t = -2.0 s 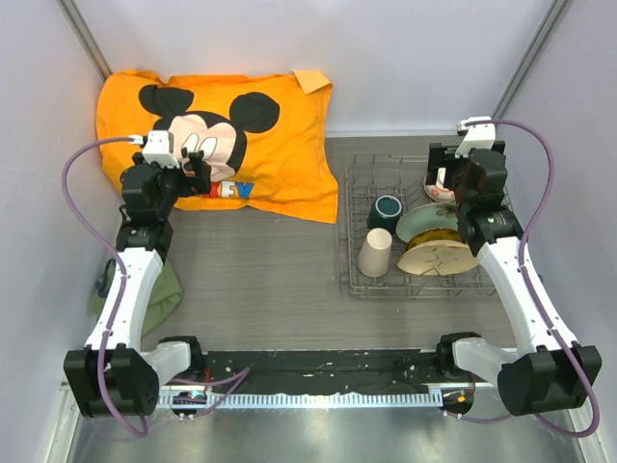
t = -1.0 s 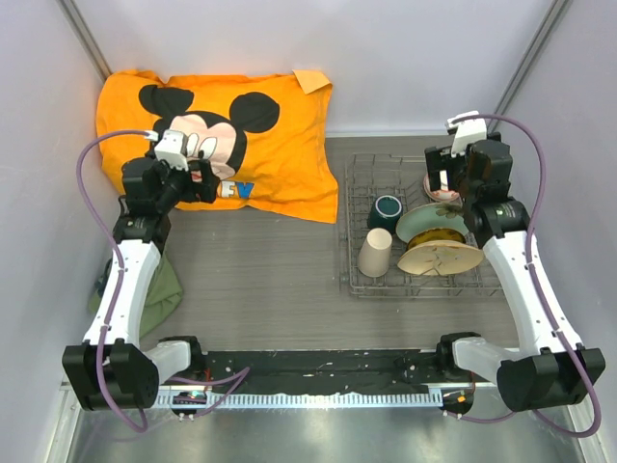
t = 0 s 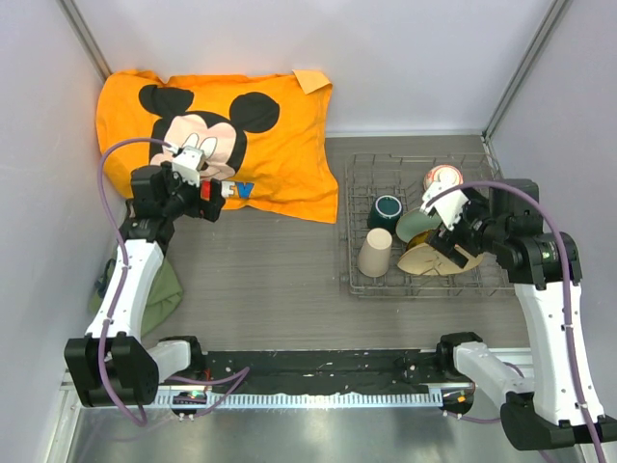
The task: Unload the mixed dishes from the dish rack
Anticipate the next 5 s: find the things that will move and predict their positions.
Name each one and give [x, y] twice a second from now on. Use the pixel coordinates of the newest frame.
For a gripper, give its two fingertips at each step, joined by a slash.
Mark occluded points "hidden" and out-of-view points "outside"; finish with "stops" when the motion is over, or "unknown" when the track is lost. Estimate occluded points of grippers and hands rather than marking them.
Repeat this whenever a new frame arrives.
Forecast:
beige plate with bird pattern: [441, 258] [441, 258] [441, 258] [440, 258] [435, 257] [442, 252] [446, 237] [425, 217] [397, 201] [383, 209] [373, 214]
robot's left gripper: [193, 187]/[224, 199] [190, 189]/[222, 202] [190, 192]/[222, 205] [192, 195]/[223, 207] [191, 195]/[222, 206] [191, 194]/[222, 206] [193, 193]/[224, 205] [249, 185]/[270, 212] [319, 187]/[330, 225] [336, 187]/[348, 223] [348, 207]/[350, 214]
robot's right gripper: [444, 244]/[465, 213] [441, 264]/[453, 235] [440, 262]/[447, 235] [441, 250]/[444, 238] [439, 246]/[441, 239] [449, 240]/[450, 233] [455, 224]/[456, 217] [439, 206]/[442, 198] [415, 189]/[418, 182] [401, 198]/[404, 191] [390, 201]/[393, 194]

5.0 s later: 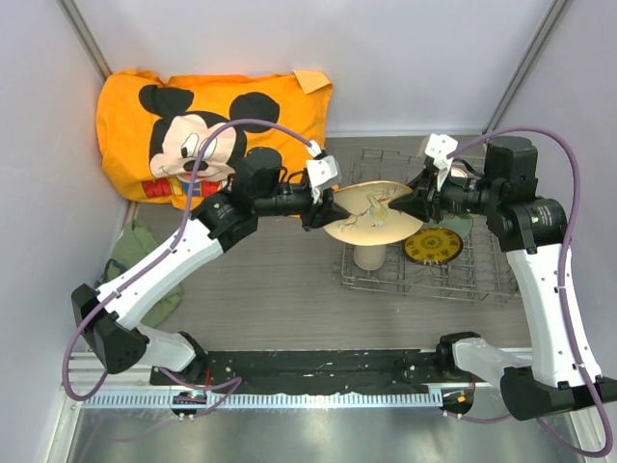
beige plate with bird pattern: [373, 213] [365, 219] [338, 206] [300, 189] [263, 202] [272, 224] [285, 241] [293, 245] stops
robot's left gripper: [349, 206]/[351, 215] [343, 218]/[345, 224] [313, 203]/[316, 208] [275, 190]/[280, 194] [242, 215]/[246, 216] [256, 239]/[260, 239] [266, 250]/[269, 249] [276, 254]/[279, 253] [273, 254]/[281, 252] [265, 253]/[279, 250] [255, 248]/[273, 247]
robot's right gripper: [390, 200]/[393, 193] [385, 208]/[392, 190] [382, 227]/[397, 189] [386, 224]/[405, 188] [384, 220]/[404, 188] [379, 225]/[398, 196] [378, 226]/[398, 196] [380, 232]/[400, 203] [385, 240]/[406, 211] [396, 239]/[419, 210] [416, 230]/[443, 201]

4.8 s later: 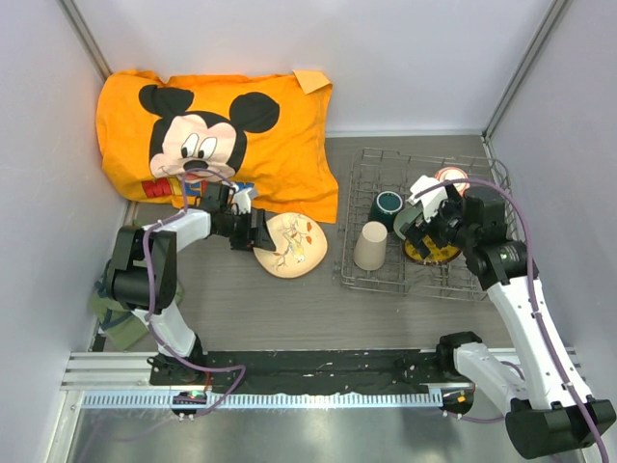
pale green plate with flower: [434, 223] [434, 223] [434, 223] [434, 223] [434, 224] [434, 225] [434, 225] [437, 220] [434, 200] [415, 188] [378, 204]
robot's left gripper: [257, 250]/[275, 248] [243, 245]/[265, 246] [231, 228]/[257, 232] [227, 225]/[256, 230] [226, 222]/[255, 228] [226, 222]/[255, 228] [227, 222]/[255, 228] [227, 222]/[255, 228] [228, 221]/[256, 228] [247, 182]/[271, 199] [299, 186]/[316, 215]
robot's right gripper: [409, 234]/[435, 206] [434, 211]/[460, 180] [439, 216]/[455, 184] [436, 217]/[447, 190] [434, 214]/[441, 198] [437, 211]/[440, 203] [439, 212]/[441, 206] [445, 209]/[447, 204] [449, 182]/[451, 176] [433, 171]/[435, 165] [397, 185]/[399, 179]

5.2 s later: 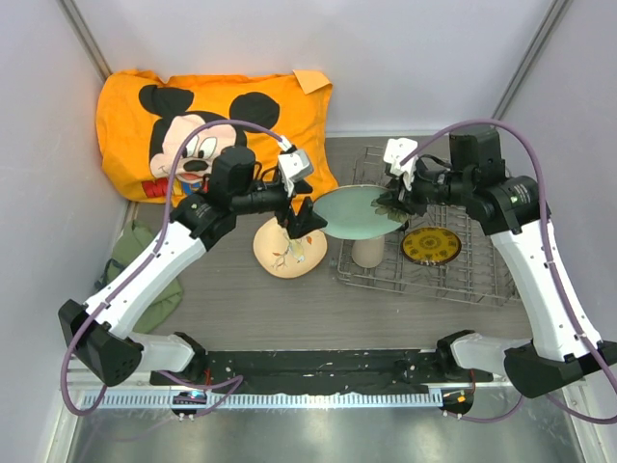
pale green plate with flower: [360, 212] [350, 215] [340, 222] [296, 194] [283, 211] [290, 221] [291, 229] [289, 234] [286, 239] [287, 240] [289, 244]
robot's left gripper: [313, 190]/[327, 222] [325, 212]/[326, 213] [314, 217]/[316, 220] [268, 197]/[271, 198] [266, 226]/[269, 225] [272, 230]/[274, 230] [272, 238]/[274, 237] [271, 243]/[275, 241] [263, 249]/[277, 246] [251, 244]/[269, 243] [245, 245]/[266, 246]
robot's right gripper: [378, 198]/[380, 192] [368, 201]/[369, 195] [360, 212]/[371, 179] [365, 219]/[378, 184] [371, 219]/[386, 185] [374, 225]/[390, 193] [381, 228]/[397, 196] [386, 232]/[403, 200] [387, 236]/[403, 204] [387, 239]/[403, 208] [403, 232]/[420, 201]

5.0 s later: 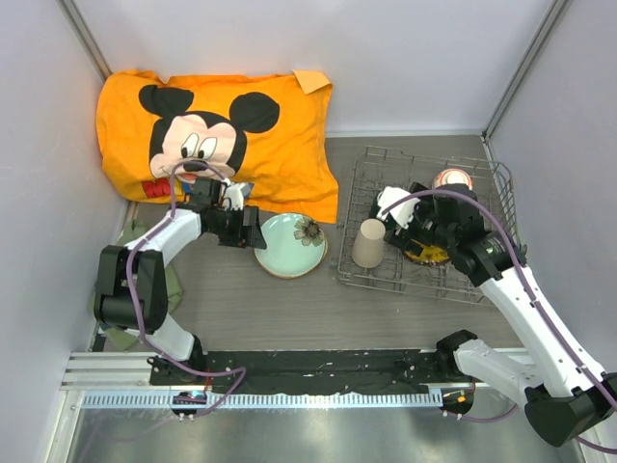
small yellow plate with dark rim: [431, 246] [431, 246] [431, 246] [431, 246] [431, 242] [436, 222] [406, 211] [363, 220] [349, 220] [327, 216] [289, 207]
robot's left gripper: [246, 245]/[266, 246] [238, 224]/[261, 230] [237, 223]/[261, 230] [237, 224]/[261, 231] [237, 224]/[261, 231] [243, 215]/[265, 223] [292, 205]/[309, 225] [324, 196]/[338, 223] [335, 214]/[335, 215] [309, 210]/[311, 211] [272, 211]/[273, 211]
robot's right gripper: [401, 233]/[418, 202] [436, 234]/[450, 204] [434, 242]/[443, 215] [435, 235]/[438, 226] [439, 230]/[439, 227] [450, 210]/[451, 207] [419, 199]/[421, 196] [375, 208]/[376, 204] [365, 210]/[366, 206] [366, 229]/[374, 205] [372, 230]/[382, 204]

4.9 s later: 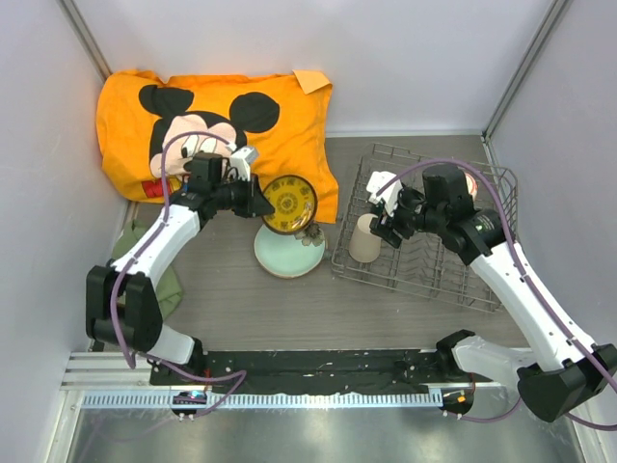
small yellow plate with dark rim: [288, 205] [291, 229] [293, 239] stops
beige cup: [365, 238] [365, 238] [365, 238] [365, 238] [365, 238] [365, 238] [365, 238] [365, 238] [360, 222] [345, 209] [336, 196]
robot's left gripper: [272, 208]/[273, 209] [276, 233]/[277, 233] [274, 242]/[280, 242] [266, 245]/[281, 245] [255, 238]/[276, 240] [250, 232]/[274, 237] [249, 232]/[274, 236] [250, 232]/[275, 236] [257, 210]/[279, 222] [289, 190]/[301, 203] [308, 196]/[314, 204]
robot's right gripper: [371, 230]/[382, 205] [376, 227]/[388, 202] [379, 232]/[391, 207] [379, 230]/[395, 202] [370, 235]/[387, 206] [363, 242]/[379, 214] [361, 248]/[374, 221] [362, 243]/[371, 221] [362, 220]/[374, 196] [347, 213]/[360, 191] [342, 200]/[355, 177]

